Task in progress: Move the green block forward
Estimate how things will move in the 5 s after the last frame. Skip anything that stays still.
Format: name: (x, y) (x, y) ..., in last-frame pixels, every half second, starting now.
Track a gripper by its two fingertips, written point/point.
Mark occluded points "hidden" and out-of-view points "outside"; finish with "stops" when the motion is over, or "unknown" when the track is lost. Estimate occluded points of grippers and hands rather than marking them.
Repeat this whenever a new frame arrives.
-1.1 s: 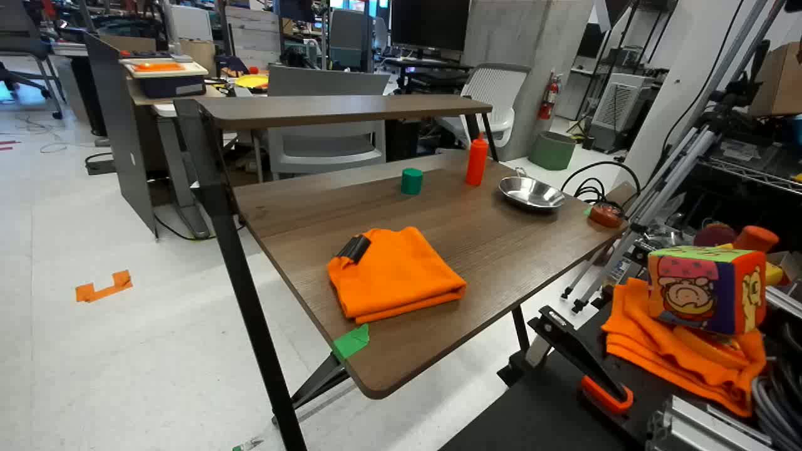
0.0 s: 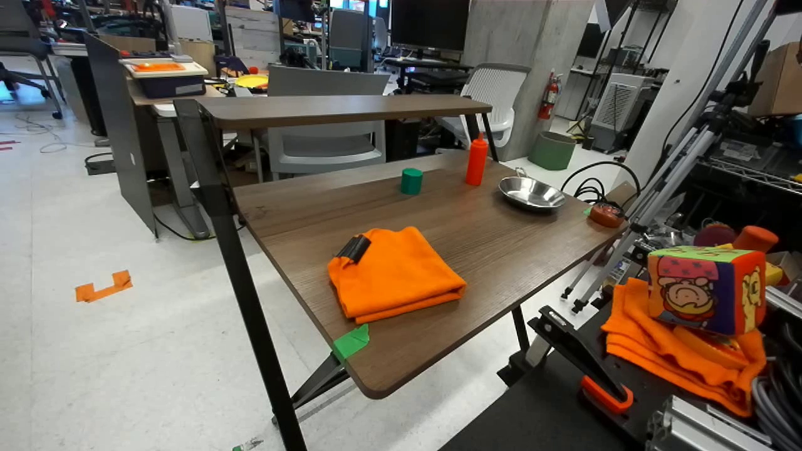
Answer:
green cylindrical block: (411, 182) (411, 182) (411, 182) (411, 182) (411, 182) (411, 182) (411, 181) (410, 180) (408, 177) (408, 175) (434, 199)
gripper: (795, 9)/outside (620, 32)/(563, 9) (539, 91)/(487, 82) (481, 116)/(433, 110) (441, 137)/(394, 132) (433, 169)/(387, 168) (432, 177)/(387, 178) (424, 179)/(395, 180) (419, 175)/(398, 177) (417, 170)/(396, 173) (443, 197)/(422, 201)

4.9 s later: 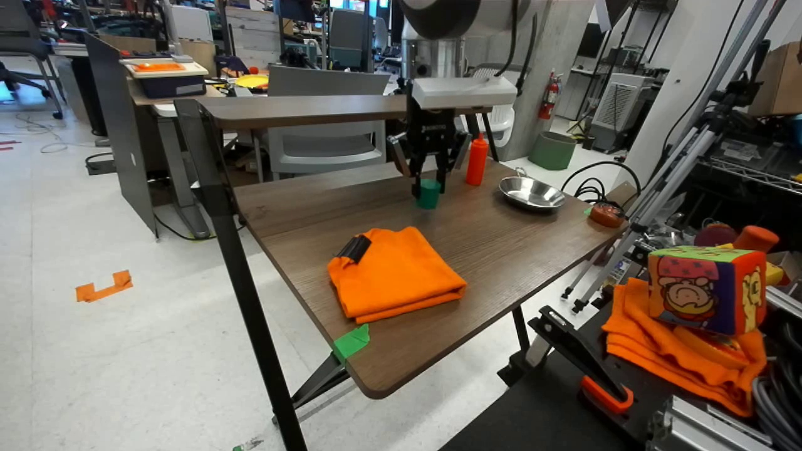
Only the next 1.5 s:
green cylindrical block: (429, 194) (471, 226) (526, 251) (534, 251)
gripper: (439, 192)/(418, 195) (482, 221)/(461, 226) (538, 246)/(517, 252) (565, 235)/(522, 245)

